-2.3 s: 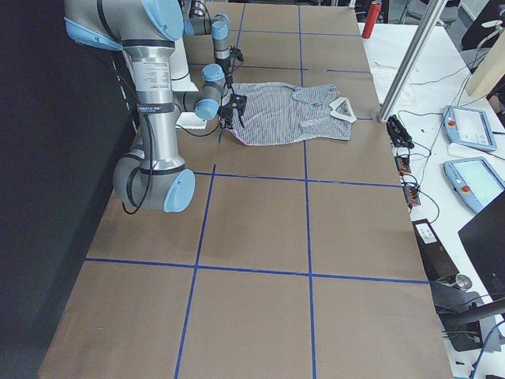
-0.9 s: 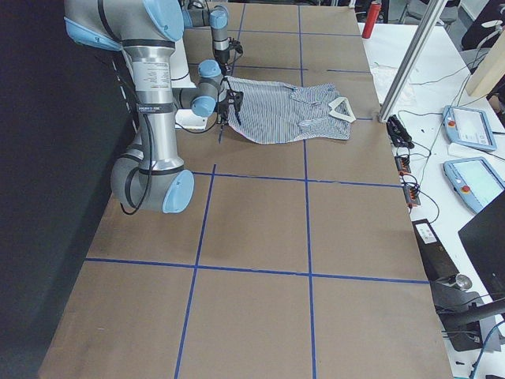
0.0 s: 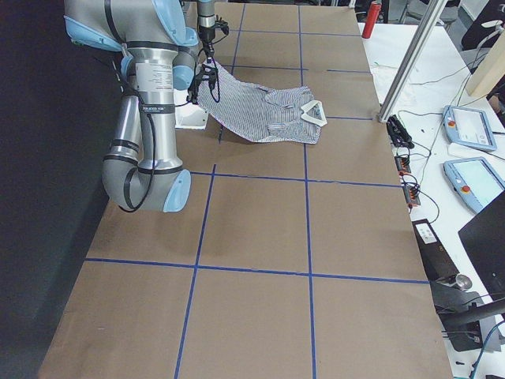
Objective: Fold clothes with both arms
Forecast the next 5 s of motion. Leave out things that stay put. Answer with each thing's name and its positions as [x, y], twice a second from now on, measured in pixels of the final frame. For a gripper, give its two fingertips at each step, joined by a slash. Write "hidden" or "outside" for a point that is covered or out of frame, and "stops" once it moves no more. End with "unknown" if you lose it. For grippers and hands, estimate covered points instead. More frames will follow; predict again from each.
striped polo shirt: [260, 111] [269, 111] [278, 111] [284, 111] [288, 113] [291, 114] stops
robot's left gripper: [209, 64]/[209, 64] [223, 58]/[223, 59] [252, 55]/[252, 56] [279, 62]/[279, 62] [304, 72]/[304, 72] [307, 75]/[308, 75] [309, 76]/[309, 76] [309, 76]/[310, 77] [308, 75]/[312, 78] [307, 71]/[313, 76] [305, 68]/[311, 73]
robot's right gripper: [196, 104]/[196, 104] [220, 103]/[220, 104] [267, 106]/[267, 107] [293, 119]/[293, 120] [307, 125]/[307, 125] [324, 135]/[324, 135] [328, 135]/[327, 135] [326, 133]/[326, 133] [325, 128]/[323, 139] [314, 119]/[312, 135] [289, 124]/[284, 140]

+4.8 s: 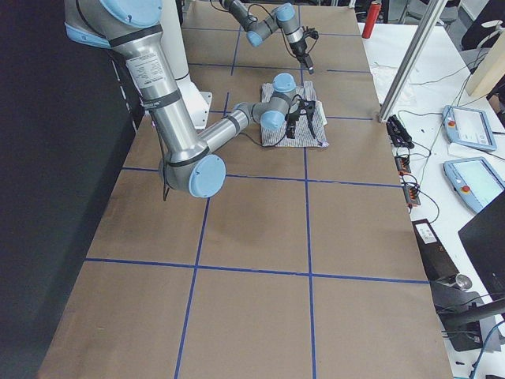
striped polo shirt: [294, 115] [294, 115] [294, 115] [294, 115] [294, 115] [283, 123] [267, 134] [257, 137] [247, 141] stops
robot's left gripper: [305, 69]/[311, 74] [304, 67]/[311, 71] [304, 68]/[310, 72] [304, 68]/[310, 72] [304, 67]/[310, 71] [303, 67]/[309, 71] [298, 71]/[304, 74] [290, 76]/[295, 79] [260, 84]/[267, 90] [239, 93]/[247, 100] [237, 99]/[246, 106]
robot's right gripper: [297, 121]/[293, 138] [277, 131]/[272, 146] [270, 136]/[266, 150] [267, 139]/[263, 150] [263, 142]/[263, 144] [257, 146]/[257, 146] [222, 155]/[222, 156] [196, 150]/[194, 154] [216, 132]/[208, 145] [235, 116]/[227, 133] [239, 117]/[231, 133]

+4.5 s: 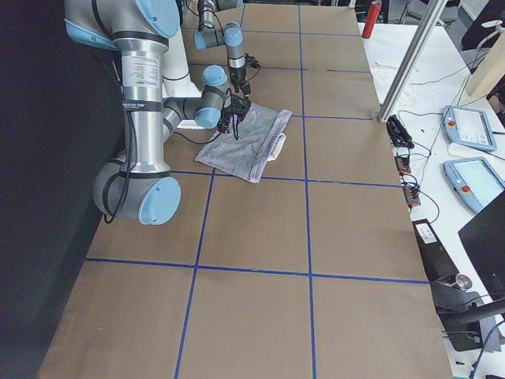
striped polo shirt: [245, 141] [245, 141] [245, 141] [248, 138] [251, 134] [265, 125] [282, 114] [284, 114] stops
robot's left gripper: [238, 94]/[246, 100] [237, 99]/[246, 106] [239, 102]/[245, 106] [244, 103]/[244, 103] [264, 96]/[265, 96] [295, 91]/[296, 91] [321, 95]/[321, 96] [328, 93]/[330, 95] [323, 78]/[328, 86] [307, 65]/[310, 72] [301, 63]/[304, 71]
robot's right gripper: [236, 116]/[228, 132] [239, 117]/[231, 133] [240, 117]/[231, 133] [240, 118]/[231, 134] [241, 118]/[232, 135] [242, 121]/[233, 137] [242, 121]/[233, 137] [245, 117]/[236, 134] [253, 118]/[248, 134] [259, 113]/[258, 125] [252, 117]/[252, 128]

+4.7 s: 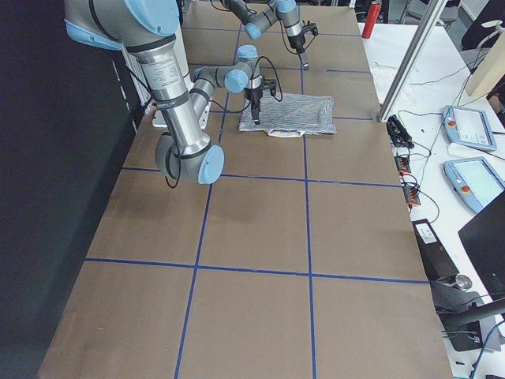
robot's right gripper: [258, 113]/[257, 124] [250, 118]/[250, 129] [248, 123]/[248, 133] [247, 126]/[248, 135] [248, 129]/[250, 138] [247, 137]/[248, 146] [249, 126]/[252, 136] [251, 118]/[255, 128] [247, 126]/[248, 131] [242, 128]/[243, 133] [242, 128]/[243, 132]

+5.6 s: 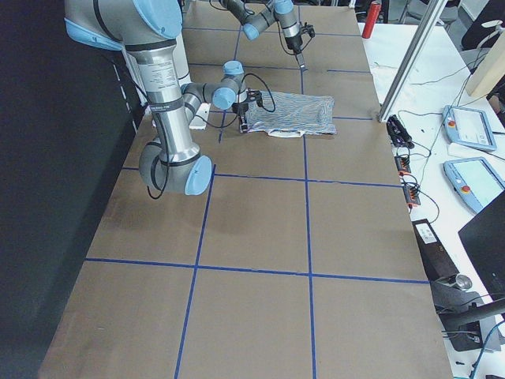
robot's right gripper: [244, 129]/[245, 133] [244, 129]/[245, 134] [244, 130]/[245, 135] [244, 132]/[245, 136] [244, 133]/[244, 133] [245, 130]/[245, 130] [240, 130]/[240, 130] [233, 131]/[233, 131] [244, 126]/[239, 135] [259, 125]/[258, 137] [258, 128]/[261, 138]

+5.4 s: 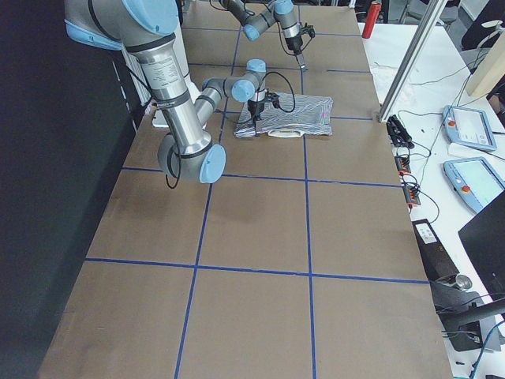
robot's right gripper: [253, 126]/[257, 136] [251, 128]/[254, 139] [252, 131]/[255, 141] [253, 134]/[256, 144] [257, 138]/[260, 149] [262, 141]/[265, 151] [263, 150]/[267, 161] [263, 161]/[269, 172] [284, 135]/[291, 146] [299, 116]/[306, 125] [298, 124]/[305, 133]

